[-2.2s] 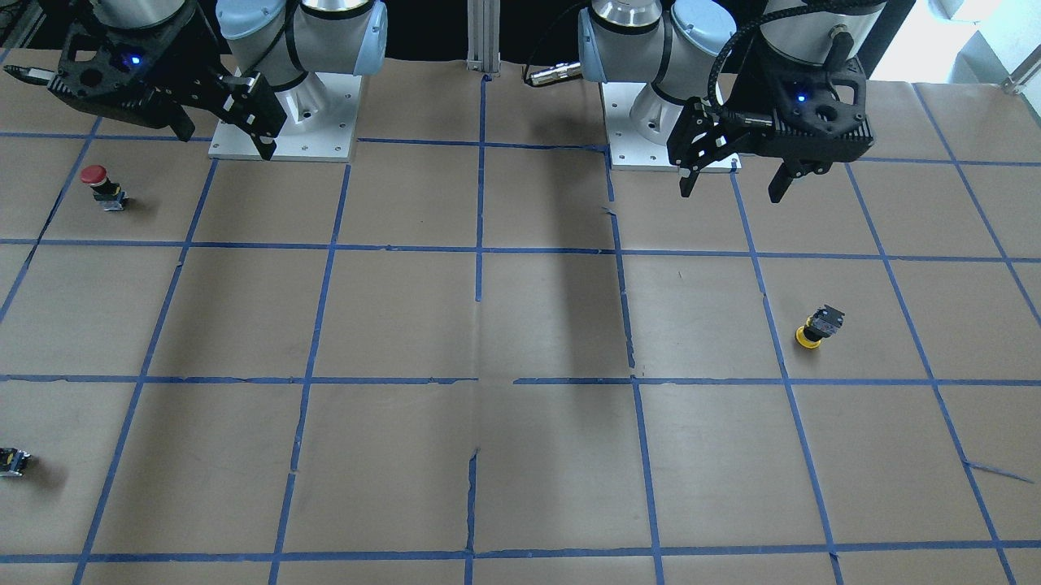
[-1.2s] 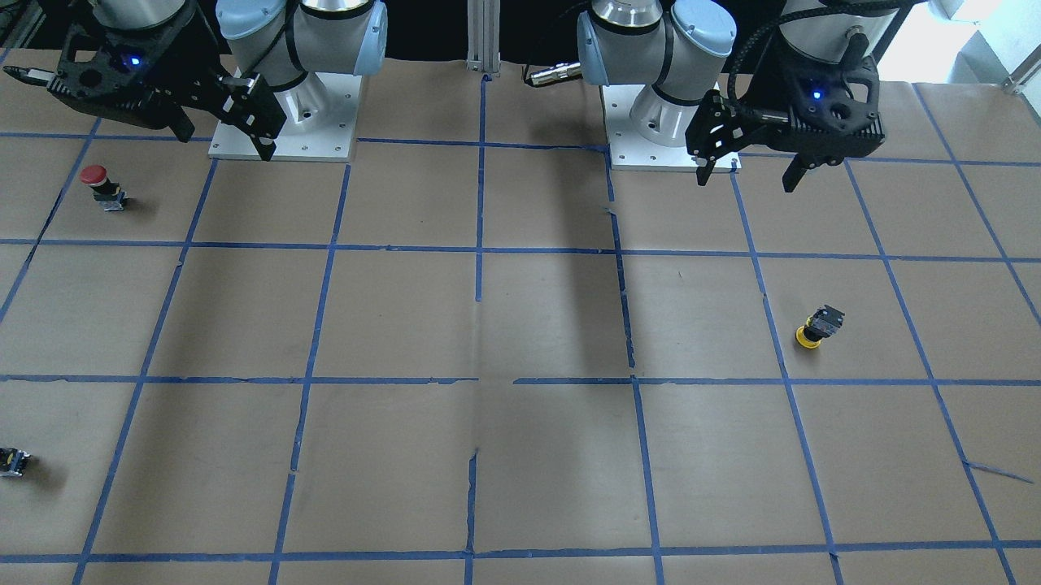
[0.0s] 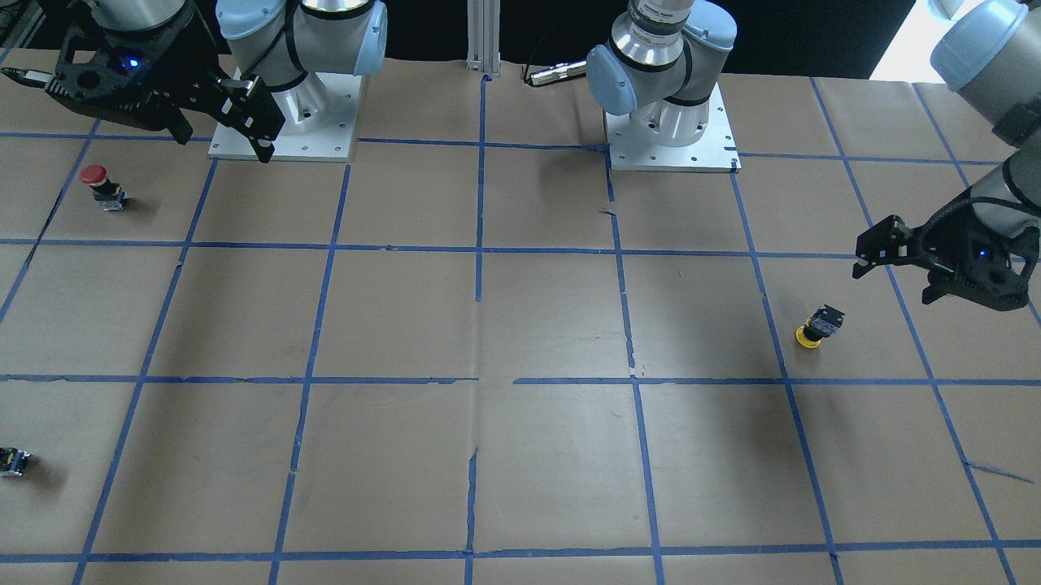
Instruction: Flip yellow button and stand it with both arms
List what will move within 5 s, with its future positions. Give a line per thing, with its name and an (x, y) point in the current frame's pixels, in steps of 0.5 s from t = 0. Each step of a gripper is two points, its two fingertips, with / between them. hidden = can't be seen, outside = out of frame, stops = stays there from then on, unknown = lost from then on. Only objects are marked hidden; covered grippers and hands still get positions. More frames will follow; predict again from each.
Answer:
yellow push button: (820, 327) (820, 327) (820, 327) (820, 327) (820, 327) (820, 327) (818, 331) (767, 311) (671, 267) (580, 224) (551, 183)
robot's left gripper: (921, 297)/(857, 274) (891, 318)/(831, 293) (861, 320)/(806, 297) (852, 326)/(798, 302) (848, 333)/(797, 309) (842, 335)/(795, 311) (831, 333)/(808, 321) (803, 329)/(780, 316) (690, 291)/(673, 273) (585, 230)/(577, 205) (523, 160)/(520, 131)
robot's right gripper: (266, 156)/(191, 139) (262, 172)/(186, 156) (268, 175)/(195, 158) (271, 167)/(199, 149) (271, 157)/(199, 141) (272, 149)/(200, 131) (276, 143)/(206, 124) (269, 147)/(205, 124) (286, 154)/(233, 125) (311, 160)/(275, 127) (332, 154)/(316, 118)

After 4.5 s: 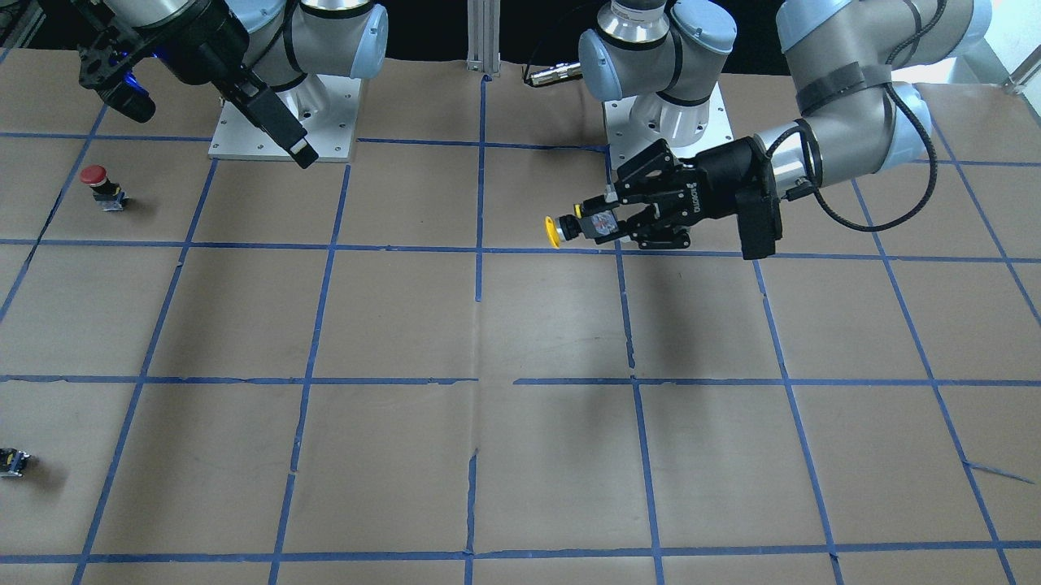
yellow push button: (582, 228) (553, 187) (524, 146) (496, 106) (496, 106) (496, 107) (495, 107) (494, 107) (491, 107) stops
robot's left gripper: (594, 236)/(584, 212) (525, 164)/(522, 135) (505, 125)/(506, 92) (502, 120)/(504, 86) (502, 121)/(504, 87) (502, 124)/(504, 90) (502, 124)/(504, 89) (502, 123)/(504, 88) (497, 120)/(498, 84) (495, 118)/(496, 82) (504, 134)/(507, 63)
robot's right gripper: (309, 159)/(273, 126) (330, 155)/(314, 119) (360, 133)/(349, 106) (417, 100)/(397, 83) (438, 83)/(419, 74) (450, 94)/(433, 82) (456, 113)/(439, 97) (466, 120)/(451, 104) (470, 120)/(459, 109) stops

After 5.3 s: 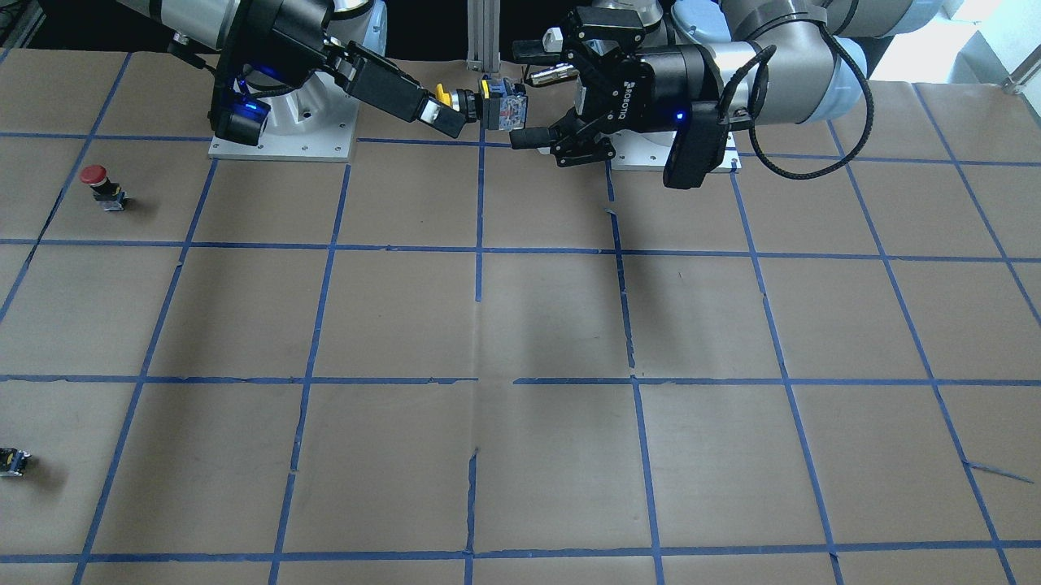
yellow push button: (483, 106) (393, 157) (303, 208) (209, 211) (129, 213) (100, 244) (71, 276) (57, 295) (57, 302) stops
robot's left gripper: (508, 138)/(510, 59) (551, 196)/(521, 137) (627, 246)/(574, 206) (719, 254)/(646, 239) (746, 227)/(670, 224) (757, 217)/(682, 219) stops
robot's right gripper: (458, 125)/(451, 117) (356, 185)/(352, 175) (278, 225)/(267, 212) (174, 225)/(161, 206) (102, 227)/(90, 203) (70, 265)/(60, 240) (34, 294)/(25, 269) (25, 321)/(18, 297) (17, 326)/(9, 301) (30, 326)/(22, 301) (38, 323)/(30, 299)

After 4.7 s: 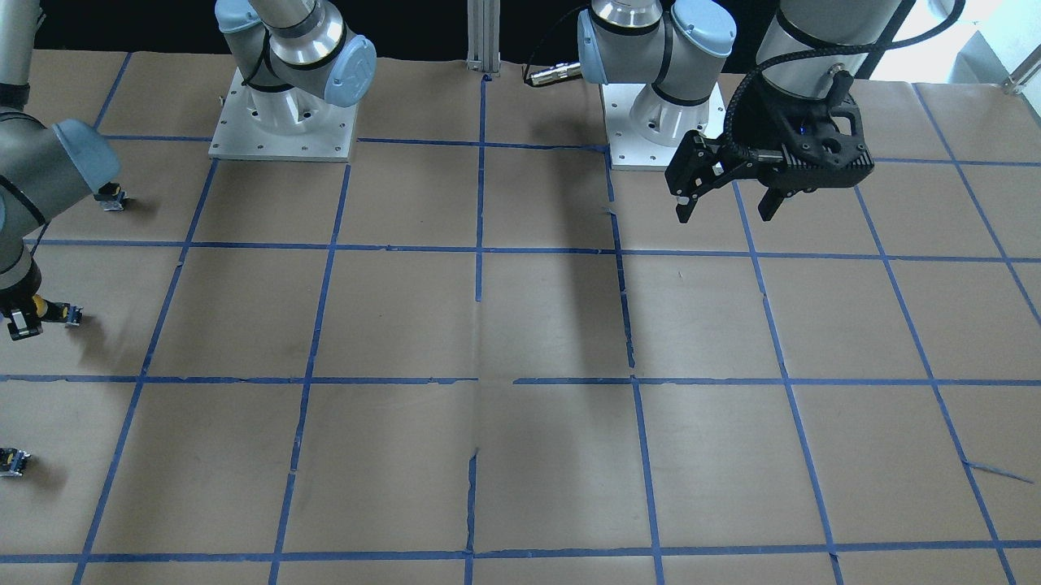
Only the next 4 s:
robot's right gripper: (32, 325)/(24, 300) (44, 322)/(35, 296) (42, 329)/(25, 277) (58, 305)/(25, 256) (110, 253)/(63, 214) (245, 169)/(178, 146) (301, 119)/(229, 109) (297, 121)/(223, 118) (267, 124)/(191, 117)

